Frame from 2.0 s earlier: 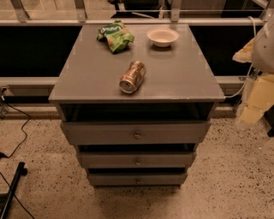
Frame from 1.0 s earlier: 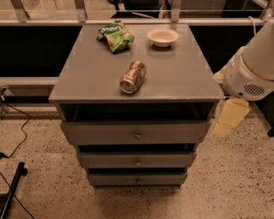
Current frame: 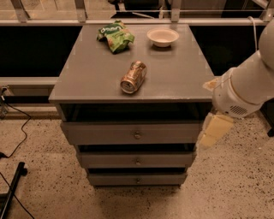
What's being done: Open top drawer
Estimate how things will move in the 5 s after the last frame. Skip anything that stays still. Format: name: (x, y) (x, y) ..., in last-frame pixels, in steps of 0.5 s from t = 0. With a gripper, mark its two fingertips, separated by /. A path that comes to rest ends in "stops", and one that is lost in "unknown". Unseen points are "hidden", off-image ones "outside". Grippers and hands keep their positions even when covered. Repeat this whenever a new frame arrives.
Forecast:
robot gripper: (203, 86)/(199, 148) (200, 89)/(196, 152) (199, 99)/(196, 161) (196, 109)/(195, 171) (192, 110)/(194, 171) (182, 122)/(191, 177) (175, 127)/(186, 179) (167, 125)/(178, 172) (163, 121)/(172, 163) (159, 117)/(166, 154) (158, 118)/(164, 149)

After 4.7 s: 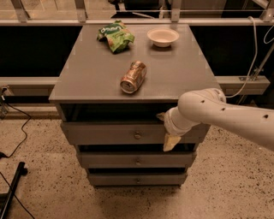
grey top drawer with knob: (136, 126) (136, 127) (136, 133) (136, 138) (136, 139) (136, 139) (136, 139) (136, 139) (136, 139) (136, 140) (136, 144)
robot gripper: (157, 116)/(164, 151) (159, 119)/(164, 149) (163, 131)/(169, 157) (170, 145)/(177, 172) (181, 157)/(190, 190) (184, 155)/(194, 190) (178, 148)/(184, 167) (169, 141)/(171, 145) (158, 136)/(160, 139) (157, 140)/(159, 143) (159, 147)/(161, 151)

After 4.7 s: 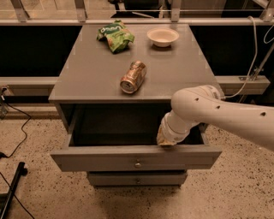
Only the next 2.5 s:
grey top drawer with knob: (136, 140) (136, 145) (136, 150) (136, 154) stops
robot gripper: (157, 142)/(159, 145) (160, 150)/(162, 154) (163, 159)/(165, 163) (169, 163)/(171, 168) (182, 156)/(183, 162) (190, 151)/(191, 159)

